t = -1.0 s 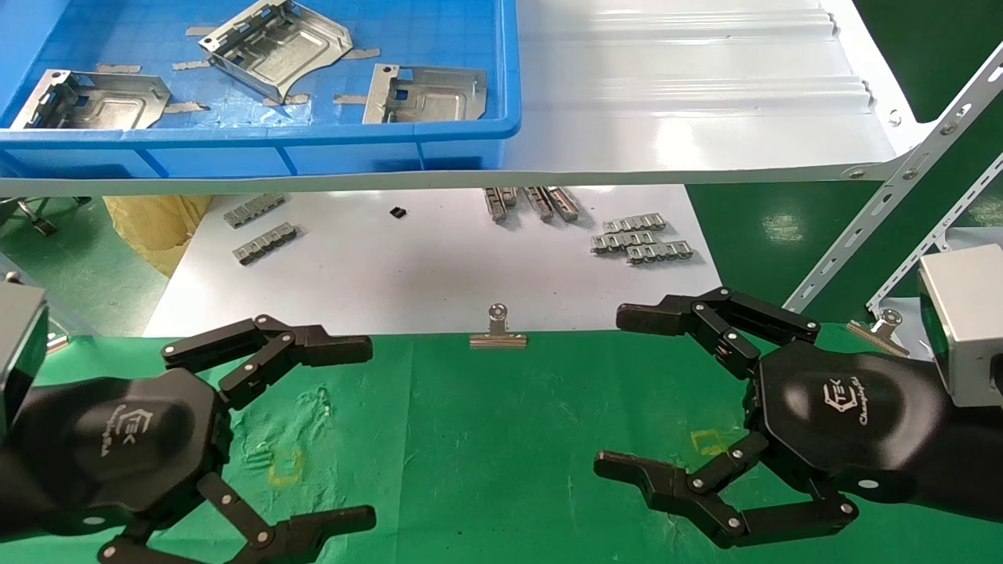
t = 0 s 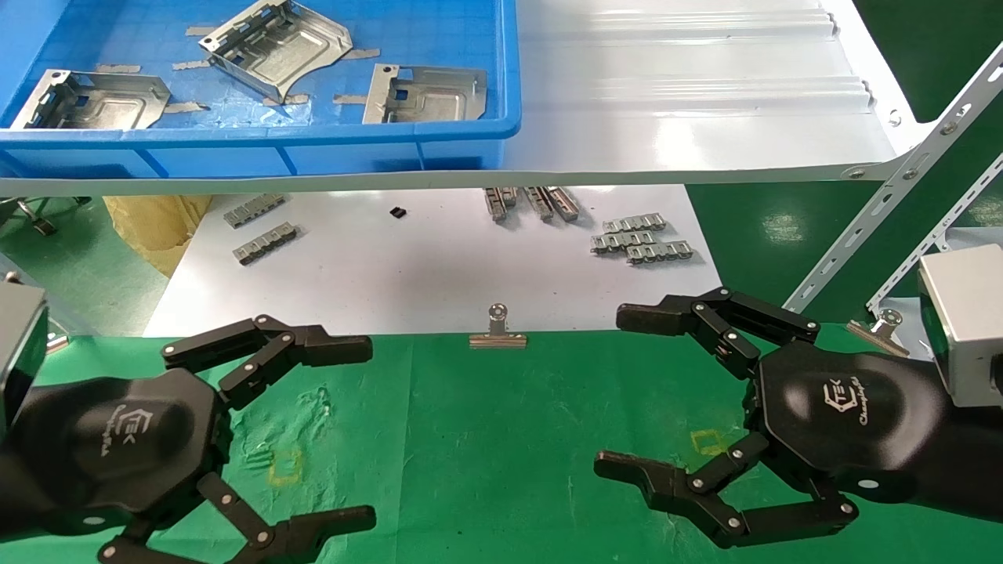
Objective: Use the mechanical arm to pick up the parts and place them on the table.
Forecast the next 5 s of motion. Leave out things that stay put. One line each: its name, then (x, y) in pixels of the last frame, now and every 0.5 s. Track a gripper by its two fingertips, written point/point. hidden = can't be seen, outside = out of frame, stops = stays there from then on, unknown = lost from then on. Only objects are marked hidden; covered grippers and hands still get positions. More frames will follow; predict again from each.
stamped metal bracket: (277, 49) (277, 49) (277, 49) (277, 49) (277, 49) (277, 49) (277, 49) (277, 48) (276, 48) (280, 38) (305, 8)
robot's left gripper: (368, 500)/(367, 362) (368, 500)/(367, 362) (368, 500)/(367, 362) (368, 500)/(367, 362) (376, 486)/(372, 350) (402, 154)/(366, 69) (323, 18)/outside (278, 22)/outside (269, 29)/(229, 0) (254, 14)/(239, 4) outside
robot's right gripper: (654, 445)/(661, 331) (649, 437)/(656, 335) (637, 412)/(642, 351) (632, 389)/(634, 369) (632, 382)/(633, 376) (632, 382)/(633, 376) (632, 384)/(633, 374) (634, 402)/(638, 359) (644, 429)/(651, 340) (653, 443)/(660, 332) (654, 445)/(661, 331)

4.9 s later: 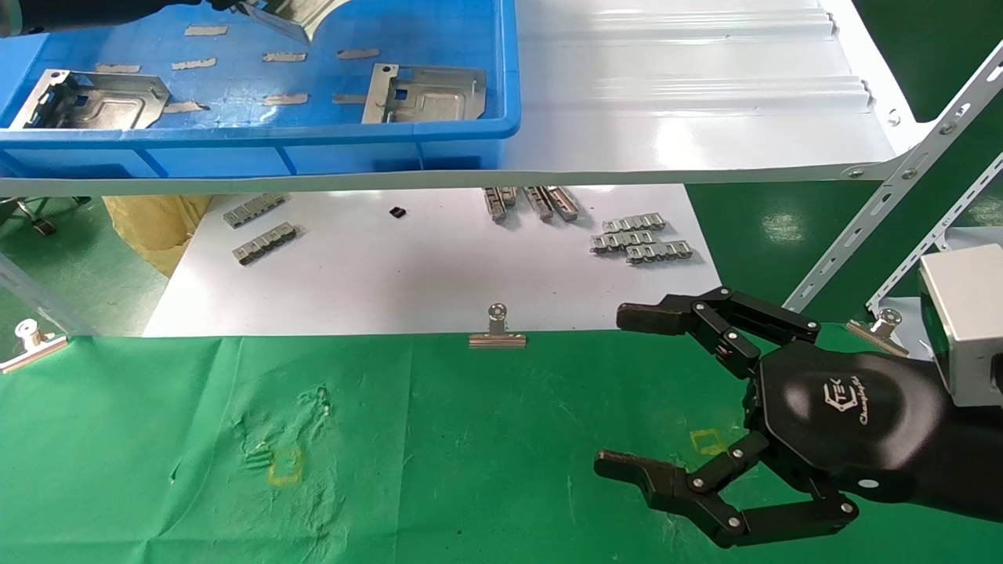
stamped metal bracket: (298, 0) (334, 38) (310, 227) (280, 386) (268, 456) (274, 451) stops
robot's left gripper: outside outside (304, 175)/(301, 161) (287, 363)/(287, 351) (280, 415)/(282, 405) (286, 408)/(287, 396) (292, 378)/(289, 350) (300, 386)/(291, 332) (328, 388)/(314, 315) (349, 395)/(335, 310) (362, 429)/(352, 324)

